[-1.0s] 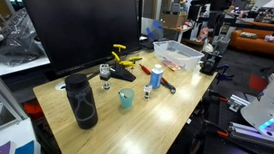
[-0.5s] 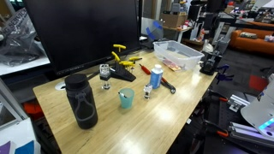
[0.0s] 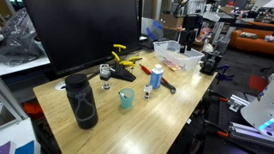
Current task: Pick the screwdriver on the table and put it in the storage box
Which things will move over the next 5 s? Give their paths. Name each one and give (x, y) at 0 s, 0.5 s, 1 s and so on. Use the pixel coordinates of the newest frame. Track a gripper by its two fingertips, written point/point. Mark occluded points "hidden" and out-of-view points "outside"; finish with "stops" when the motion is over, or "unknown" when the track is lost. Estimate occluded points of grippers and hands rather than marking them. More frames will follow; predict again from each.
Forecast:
gripper: (188, 50)/(182, 53) (188, 49)/(182, 51) (183, 48)/(175, 48) (168, 49)/(158, 49) (160, 53)/(149, 54) (155, 60)/(144, 61) (153, 67)/(143, 69) (152, 66)/(143, 69) (150, 69)/(141, 72) (148, 71)/(142, 72) (147, 71)/(144, 72)

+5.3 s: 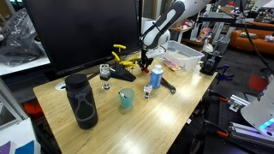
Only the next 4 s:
red-handled screwdriver: (144, 69) (148, 65) (153, 59) (159, 53) (163, 48) (170, 44) (176, 47) (178, 62) (178, 69)
gripper: (146, 69)/(143, 70) (150, 66)/(146, 66) (154, 61)/(151, 61) (161, 54)/(157, 54) (164, 49)/(161, 48) (172, 43)/(168, 42) (179, 47)/(175, 47) (182, 49)/(175, 49) (183, 49)/(171, 48)

